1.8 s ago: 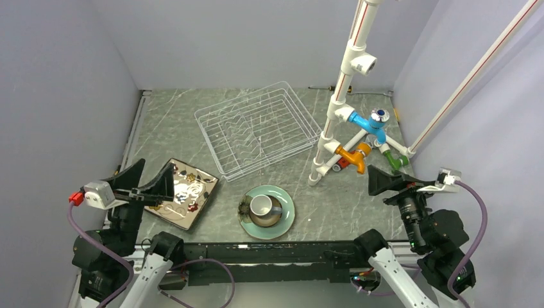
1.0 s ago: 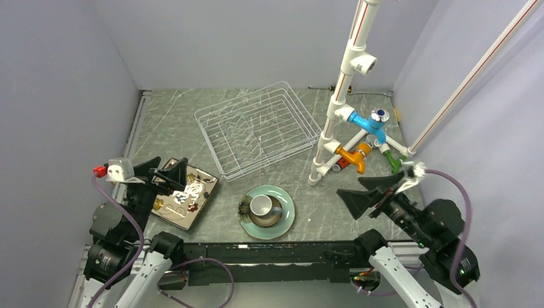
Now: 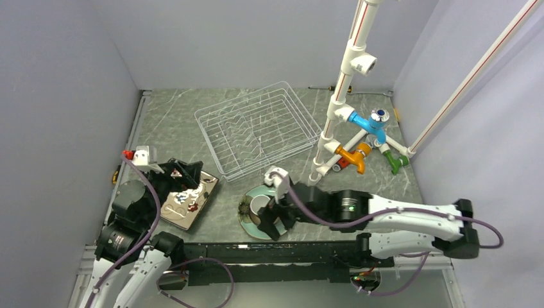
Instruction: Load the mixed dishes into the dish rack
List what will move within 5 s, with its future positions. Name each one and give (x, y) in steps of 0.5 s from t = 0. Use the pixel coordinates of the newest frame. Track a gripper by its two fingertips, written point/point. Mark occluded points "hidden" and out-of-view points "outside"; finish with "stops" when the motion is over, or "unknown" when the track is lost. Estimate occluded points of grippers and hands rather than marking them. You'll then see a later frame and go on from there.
blue-grey mug: (263, 206) (263, 206) (263, 206) (263, 206) (263, 209) (263, 205) (261, 197) (251, 193) (239, 188) stops
robot's left gripper: (176, 162)/(201, 161) (184, 170)/(206, 169) (186, 171)/(208, 170) (186, 171)/(208, 170) (186, 171)/(208, 170) (188, 172)/(210, 171) (208, 168)/(225, 177) (226, 182)/(229, 215) (220, 179)/(221, 214) (212, 171)/(216, 197) (215, 170)/(215, 195)
robot's right gripper: (259, 225)/(276, 202) (249, 221)/(263, 202) (255, 220)/(263, 208) (255, 219)/(260, 211) (257, 220)/(259, 215) (255, 215)/(256, 212) (259, 196)/(261, 194) (252, 196)/(252, 194) (240, 193)/(240, 192) stops

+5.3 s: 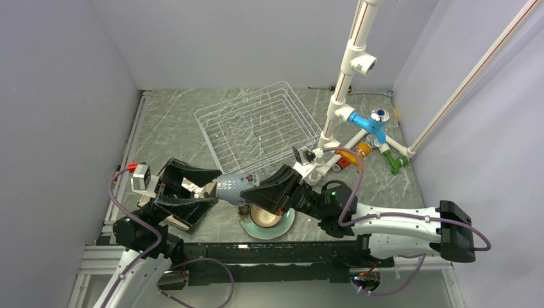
blue-grey mug: (238, 188) (238, 185) (236, 184) (239, 179) (243, 176) (249, 174) (246, 175) (242, 169) (257, 144) (280, 122) (295, 125)
robot's left gripper: (220, 170)/(217, 196) (223, 174)/(217, 200) (231, 172)/(225, 191) (240, 170)/(233, 187) (243, 166)/(237, 182) (243, 164)/(239, 174) (246, 165)/(246, 176) (228, 157)/(239, 166) (254, 133)/(265, 141) (281, 107)/(291, 115) (296, 117)/(305, 124)
robot's right gripper: (240, 193)/(240, 191) (240, 188)/(240, 187) (238, 188)/(237, 186) (241, 183)/(241, 182) (245, 180)/(244, 179) (250, 179)/(250, 177) (257, 186)/(264, 176) (275, 212)/(287, 200) (293, 211)/(302, 200) (301, 207)/(309, 196) (303, 205)/(312, 195)

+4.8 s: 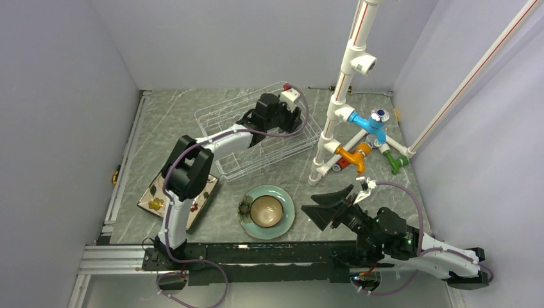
blue-grey mug: (292, 124) (302, 128) (302, 129) (301, 133) stops
robot's left gripper: (292, 114)/(301, 121) (303, 119)/(311, 127) (303, 120)/(311, 128) (299, 127)/(307, 135) (298, 127)/(309, 136) (288, 110)/(306, 123) (229, 138)/(251, 148) (198, 162)/(222, 170) (207, 172)/(229, 179) (220, 182)/(240, 188) (223, 186)/(241, 191)
robot's right gripper: (302, 205)/(312, 196) (302, 206)/(312, 196) (303, 205)/(313, 196) (303, 205)/(313, 196) (303, 204)/(313, 195) (303, 203)/(316, 195) (277, 215)/(294, 204) (242, 222)/(262, 206) (277, 208)/(294, 201) (276, 209)/(280, 207) (272, 204)/(273, 203)

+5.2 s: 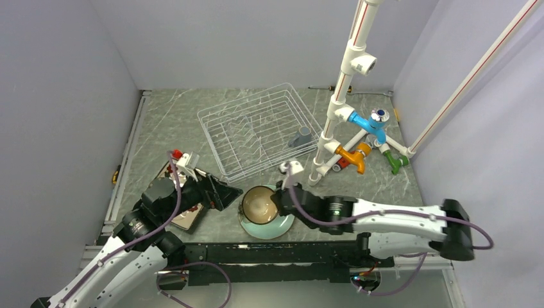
brown ceramic bowl: (261, 205) (267, 199) (270, 193) (271, 190) (270, 189) (269, 187) (269, 189) (264, 182) (253, 165) hidden hidden
robot's left gripper: (226, 184)/(242, 190) (242, 188)/(251, 195) (252, 189)/(255, 198) (255, 191)/(257, 200) (255, 189)/(257, 196) (255, 188)/(258, 193) (255, 187)/(258, 193) (250, 186)/(256, 190) (237, 167)/(250, 173) (240, 134)/(257, 145) (258, 109)/(271, 122)
robot's right gripper: (273, 196)/(274, 195) (277, 187)/(278, 187) (279, 183)/(280, 182) (282, 179)/(283, 179) (281, 178)/(281, 178) (280, 178)/(280, 177) (278, 178)/(282, 176) (267, 181)/(289, 172) (268, 188)/(289, 174) (268, 206)/(287, 191) (271, 214)/(290, 199)

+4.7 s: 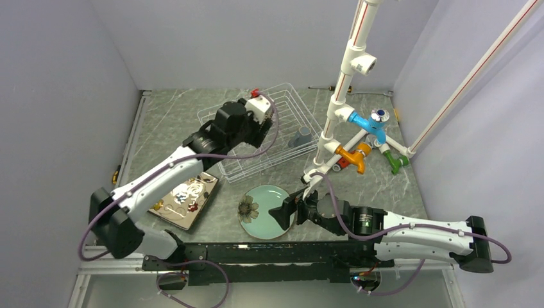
robot's left gripper: (250, 118)/(265, 130) (263, 107)/(273, 121) (265, 107)/(273, 121) (268, 104)/(274, 119) (270, 103)/(275, 118) (269, 105)/(277, 124) (269, 104)/(279, 123) (251, 100)/(269, 117) (221, 153)/(243, 160) (221, 170)/(239, 176) (223, 172)/(240, 179)
robot's right gripper: (270, 210)/(289, 195) (271, 217)/(289, 202) (269, 223)/(286, 208) (268, 223)/(286, 209) (268, 223)/(285, 209) (269, 223)/(286, 210) (272, 221)/(290, 210) (276, 218)/(296, 208) (274, 218)/(296, 213) (284, 219)/(301, 222) (288, 216)/(296, 223)

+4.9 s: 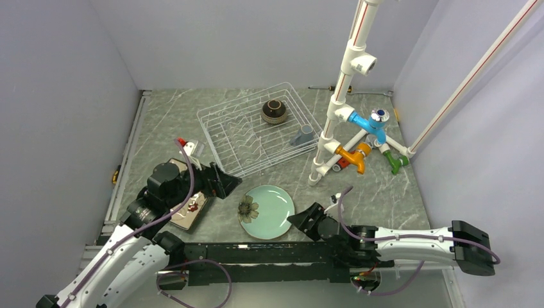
green plate with flower: (267, 212) (266, 212) (257, 204) (257, 201) (267, 210) (270, 212) (266, 215) (259, 213) (254, 206) (256, 202) (258, 197)
robot's left gripper: (223, 172)/(240, 179) (223, 173)/(240, 180) (221, 176)/(237, 183) (221, 177)/(238, 184) (224, 175)/(241, 181) (222, 175)/(239, 181) (218, 170)/(236, 177) (212, 174)/(232, 179) (218, 183)/(235, 188) (228, 189)/(235, 191) (231, 186)/(235, 186)
robot's right gripper: (289, 217)/(297, 224) (285, 213)/(290, 220) (276, 215)/(277, 217) (273, 214)/(273, 214) (288, 217)/(288, 217) (294, 215)/(294, 215) (294, 219)/(294, 219) (282, 216)/(283, 216) (279, 208)/(279, 208) (281, 205)/(282, 205) (283, 201)/(283, 201)

